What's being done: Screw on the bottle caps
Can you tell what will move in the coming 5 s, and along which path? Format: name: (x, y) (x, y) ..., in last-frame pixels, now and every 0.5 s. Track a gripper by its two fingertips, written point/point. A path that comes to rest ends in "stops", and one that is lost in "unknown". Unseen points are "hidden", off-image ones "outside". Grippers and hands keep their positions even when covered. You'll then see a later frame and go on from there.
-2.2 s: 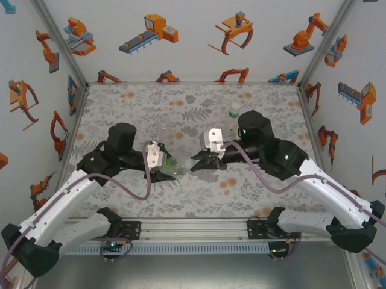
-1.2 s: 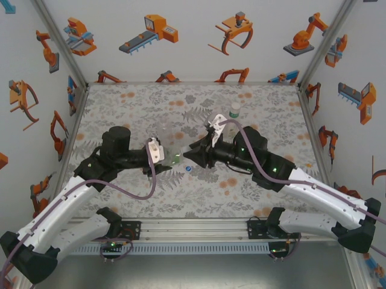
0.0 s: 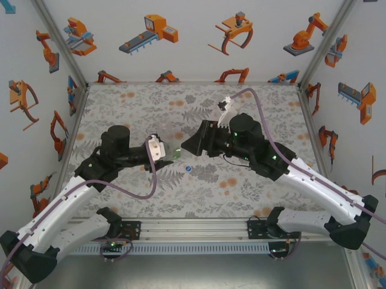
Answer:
green-tinted bottle: (173, 151) (172, 151) (173, 151) (181, 147) (201, 132) (212, 126) (212, 125) (212, 125) (212, 125) (212, 125) hidden
robot's left gripper: (174, 146)/(177, 160) (174, 145)/(177, 159) (174, 144)/(177, 158) (172, 138)/(177, 161) (166, 128)/(175, 149) (151, 115)/(167, 129) (151, 114)/(167, 128) (152, 114)/(168, 129) (152, 115)/(168, 129) (144, 112)/(161, 126) (143, 112)/(161, 126)
robot's right gripper: (187, 132)/(198, 133) (183, 132)/(192, 133) (184, 131)/(190, 132) (191, 128)/(197, 130) (206, 112)/(214, 112) (209, 108)/(217, 108) (208, 109)/(216, 108) (207, 107)/(215, 106) (207, 101)/(217, 100) (194, 103)/(205, 100) (169, 121)/(187, 112)

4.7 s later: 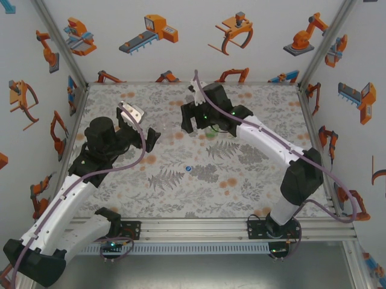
clear plastic bottle: (166, 131) (166, 131) (166, 131) (166, 131) (168, 130) (176, 126) (182, 123) (176, 126) (168, 129) (164, 131) (164, 131)
robot's left gripper: (143, 112)/(161, 126) (143, 112)/(161, 126) (143, 112)/(161, 126) (144, 112)/(161, 127) (144, 113)/(162, 127) (149, 114)/(165, 129) (156, 117)/(169, 136) (158, 117)/(171, 139) (161, 119)/(172, 139) (163, 123)/(171, 138) (164, 125)/(170, 138)
robot's right gripper: (181, 116)/(195, 110) (168, 129)/(182, 120) (158, 127)/(171, 117) (155, 123)/(165, 115) (156, 122)/(164, 116) (166, 115)/(175, 109) (178, 105)/(188, 101) (164, 114)/(173, 109) (157, 118)/(165, 112) stops

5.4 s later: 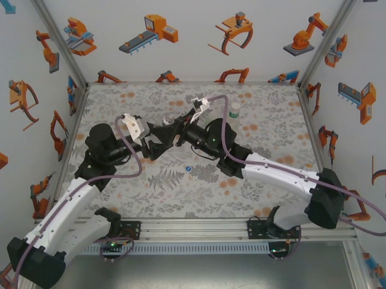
clear plastic bottle: (164, 131) (162, 131) (155, 127) (152, 125) (150, 123) (151, 123) (152, 123) (152, 123) (152, 123) (152, 123) (155, 126)
robot's left gripper: (165, 125)/(171, 139) (162, 125)/(169, 138) (155, 121)/(164, 133) (149, 118)/(160, 129) (149, 118)/(160, 129) (150, 119)/(160, 130) (151, 119)/(161, 130) stops
robot's right gripper: (159, 118)/(168, 113) (182, 117)/(195, 112) (187, 139)/(200, 136) (185, 153)/(197, 150) (182, 156)/(194, 153) (181, 158)/(190, 156) (181, 159)/(189, 157) (182, 161)/(190, 159) stops

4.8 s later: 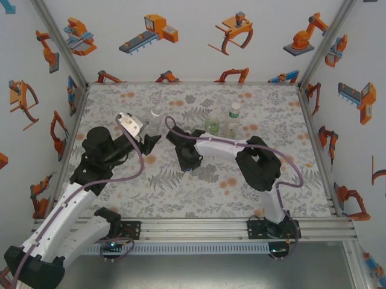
clear plastic bottle: (152, 123) (160, 130) (170, 145) (175, 150) (178, 156) (178, 159) (178, 161) stops
blue and white cap: (188, 169) hidden hidden (204, 150) (204, 154) (202, 155) (200, 155) (198, 156) (198, 158) stops
robot's left gripper: (151, 119)/(161, 130) (161, 124)/(168, 136) (176, 139)/(179, 154) (179, 145)/(181, 160) (183, 151)/(184, 166) (184, 156)/(184, 171) stops
robot's right gripper: (182, 162)/(189, 160) (189, 147)/(196, 145) (197, 135)/(203, 133) (201, 143)/(205, 137) (200, 155)/(202, 146) (197, 156)/(198, 146) (194, 156)/(195, 146) (194, 157)/(194, 147) (195, 160)/(195, 150) stops

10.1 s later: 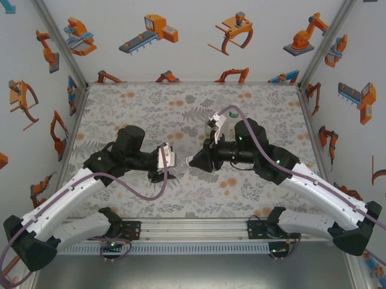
blue and white cap: (192, 160) (189, 157) (190, 158) (195, 158) (195, 159) (195, 159) (195, 160) (194, 159) (191, 155) (190, 152) (190, 150)
robot's left gripper: (181, 160)/(181, 175) (179, 157)/(179, 172) (182, 158)/(182, 173) (184, 158)/(183, 173) (184, 158)/(183, 174) (184, 158)/(183, 174) (184, 159)/(183, 174) (184, 158)/(183, 174) (181, 155)/(181, 170) (177, 151)/(179, 165) (179, 149)/(181, 164)
robot's right gripper: (188, 152)/(192, 147) (190, 144)/(195, 145) (188, 142)/(194, 144) (194, 134)/(204, 133) (194, 150)/(198, 136) (193, 166)/(191, 148) (192, 166)/(191, 153) (191, 163)/(190, 153) (188, 151)/(191, 144) (192, 138)/(196, 139) (191, 134)/(199, 136)

